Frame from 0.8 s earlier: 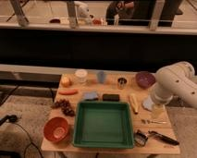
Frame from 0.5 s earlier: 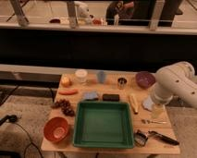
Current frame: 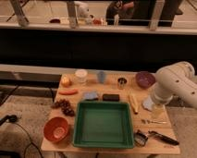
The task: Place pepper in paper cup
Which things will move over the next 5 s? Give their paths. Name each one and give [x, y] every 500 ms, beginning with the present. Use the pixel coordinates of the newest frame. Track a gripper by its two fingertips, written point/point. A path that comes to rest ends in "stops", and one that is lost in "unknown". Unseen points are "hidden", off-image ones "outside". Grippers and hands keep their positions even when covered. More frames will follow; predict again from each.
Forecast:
robot's right gripper: [154, 115]/[148, 93] [154, 115]/[148, 93] [152, 115]/[146, 93] [147, 115]/[141, 92] [141, 114]/[136, 92] [135, 112]/[131, 90] [132, 111]/[129, 89] [129, 108]/[126, 87] [126, 106]/[123, 86] [123, 104]/[121, 84] [121, 102]/[120, 83]

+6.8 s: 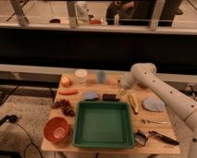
robot's right gripper: [117, 95]/[116, 78] [116, 95]/[116, 77] [111, 92]/[110, 74] [106, 92]/[104, 74] [99, 94]/[95, 76] [96, 93]/[92, 75] [92, 93]/[88, 75] [90, 93]/[86, 76] [89, 93]/[85, 76] stops

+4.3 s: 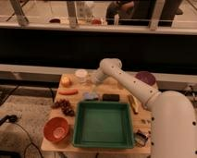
robot's right gripper: [89, 93]/[85, 76] [88, 93]/[84, 77] [88, 93]/[84, 77] [85, 94]/[81, 78] [82, 95]/[78, 78] [80, 94]/[75, 78] [77, 95]/[72, 79] [72, 98]/[67, 82] stops

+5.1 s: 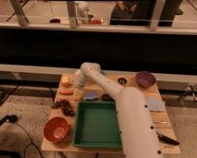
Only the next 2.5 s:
robot's right gripper: [72, 98]/[68, 83] [73, 96]/[70, 84] [72, 95]/[70, 86] [72, 94]/[70, 87] [72, 92]/[71, 90] [74, 88]/[74, 88]

